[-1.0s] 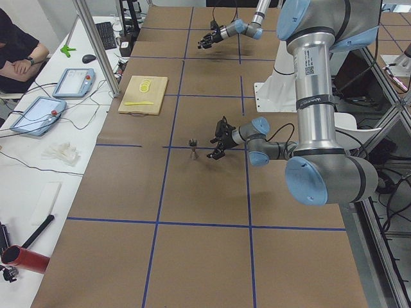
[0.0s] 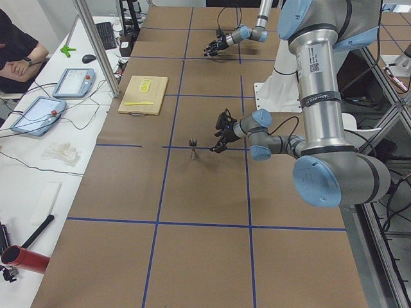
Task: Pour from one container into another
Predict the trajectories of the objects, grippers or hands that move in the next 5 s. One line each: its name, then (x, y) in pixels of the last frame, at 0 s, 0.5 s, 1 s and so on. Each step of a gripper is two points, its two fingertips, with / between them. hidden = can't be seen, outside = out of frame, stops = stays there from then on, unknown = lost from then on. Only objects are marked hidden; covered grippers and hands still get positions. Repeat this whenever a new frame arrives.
robot's left gripper: (211, 150)/(216, 136) (210, 149)/(215, 135) (211, 147)/(215, 133) (211, 145)/(216, 131) (217, 138)/(222, 125) (219, 138)/(225, 125) (220, 137)/(226, 124) (215, 135)/(222, 122) (200, 122)/(208, 112) (181, 111)/(191, 101) (158, 123)/(170, 111)
robot's right gripper: (205, 56)/(205, 52) (206, 57)/(206, 51) (207, 57)/(207, 50) (210, 53)/(209, 47) (216, 51)/(214, 45) (223, 52)/(220, 46) (234, 49)/(230, 44) (239, 45)/(235, 40) (235, 38)/(232, 34) (230, 30)/(227, 25) (218, 18)/(214, 12)

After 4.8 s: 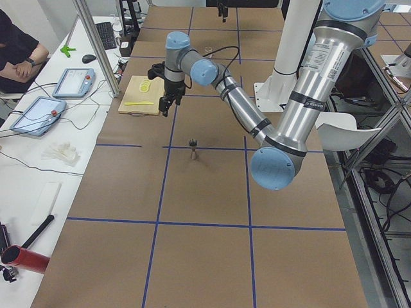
robot's left gripper: (165, 117)/(177, 106) (149, 137)/(162, 124) (141, 178)/(155, 161) (153, 208)/(164, 187) (164, 219)/(171, 196) (168, 221)/(174, 198) (167, 220)/(173, 197) (167, 219)/(172, 196) stops
robot's right gripper: (224, 23)/(220, 18) (210, 9)/(206, 3) (206, 3)/outside (207, 3)/outside (208, 3)/outside (206, 4)/outside stops

